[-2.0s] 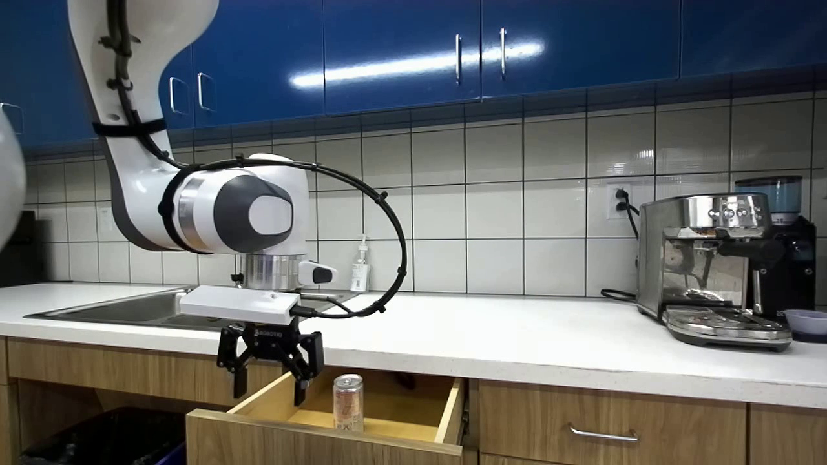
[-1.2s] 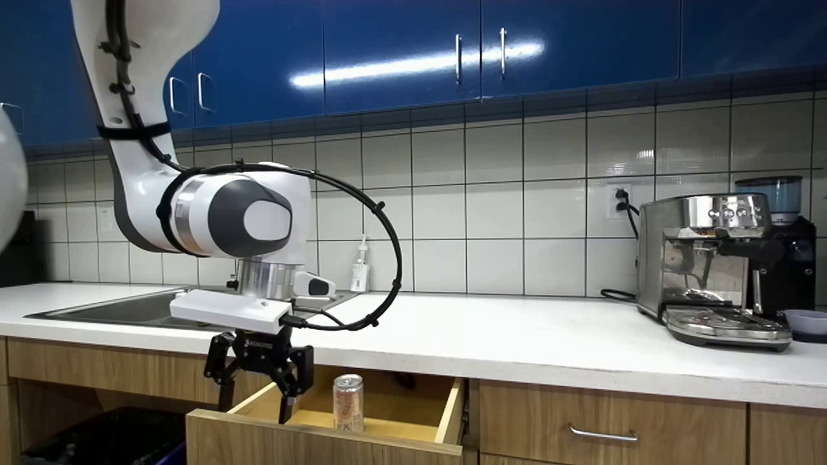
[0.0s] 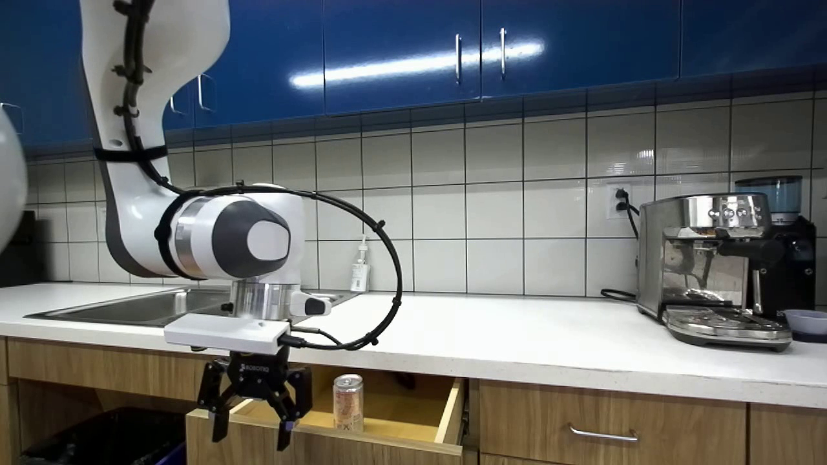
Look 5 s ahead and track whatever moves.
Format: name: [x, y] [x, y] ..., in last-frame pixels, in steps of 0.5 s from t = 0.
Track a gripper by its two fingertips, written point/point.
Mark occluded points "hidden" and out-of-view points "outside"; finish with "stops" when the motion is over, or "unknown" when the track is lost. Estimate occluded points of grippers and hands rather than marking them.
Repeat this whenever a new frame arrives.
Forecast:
wooden drawer with metal handle: [333, 428] [333, 428] [334, 427] [337, 426] [339, 425] [343, 424] [347, 424] [352, 422] [356, 421] stops
silver and orange drink can: [348, 404] [348, 404] [350, 403] [351, 402] [354, 399] [357, 397] [360, 394] stops
gripper: [282, 446]/[221, 440] [290, 444]/[233, 439] [296, 443]/[240, 439] [304, 441]/[250, 438] [311, 435]/[258, 431] [319, 428]/[269, 423] [328, 420]/[279, 416] [335, 413]/[287, 409] [341, 406]/[296, 402] [346, 402]/[302, 398] [349, 401]/[305, 397]

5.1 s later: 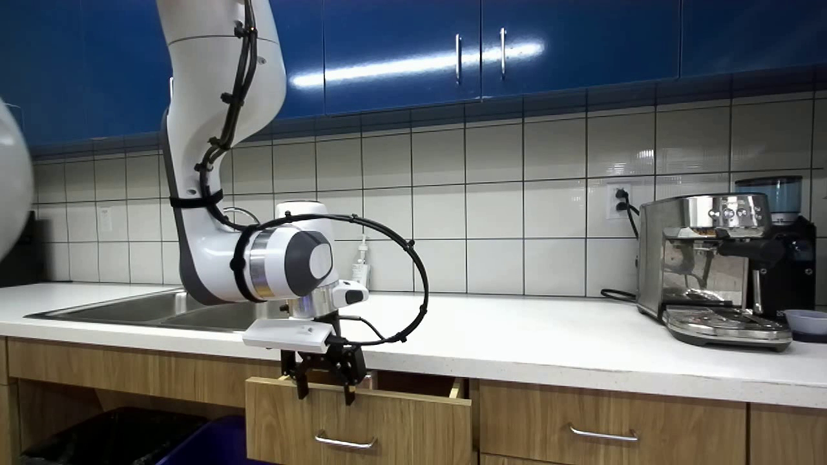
gripper: [349, 401]/[305, 397] [350, 400]/[306, 397] [354, 398]/[310, 395] [358, 394]/[315, 391] [359, 393]/[316, 391] [355, 376]/[311, 375] [351, 346]/[303, 350] [338, 337]/[288, 340] [316, 300]/[264, 300] [314, 271]/[261, 267] [331, 301]/[280, 296]

